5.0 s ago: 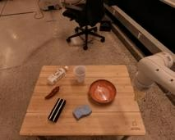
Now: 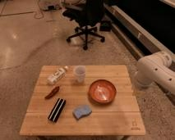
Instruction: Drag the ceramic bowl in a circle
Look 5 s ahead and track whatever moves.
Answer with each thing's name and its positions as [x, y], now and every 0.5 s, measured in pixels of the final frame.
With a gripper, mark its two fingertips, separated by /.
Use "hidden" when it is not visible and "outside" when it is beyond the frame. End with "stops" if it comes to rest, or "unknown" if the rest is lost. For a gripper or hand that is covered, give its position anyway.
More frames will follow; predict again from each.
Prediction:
robot's right gripper: [132, 96]/[129, 86] [131, 96]/[128, 85] [132, 96]/[128, 85] [131, 96]/[128, 85] [131, 96]/[128, 85] [131, 96]/[127, 85] [130, 96]/[127, 85] [131, 96]/[127, 85] [128, 96]/[125, 86] stops

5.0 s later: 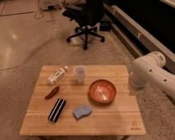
robot's right gripper: [129, 96]/[125, 86] [126, 96]/[123, 86] [126, 95]/[123, 85] [126, 95]/[122, 85] [119, 95]/[116, 85] [122, 95]/[118, 85] [116, 94]/[112, 84] [115, 94]/[110, 84] [113, 93]/[108, 84] [107, 93]/[104, 83] [107, 93]/[103, 83]

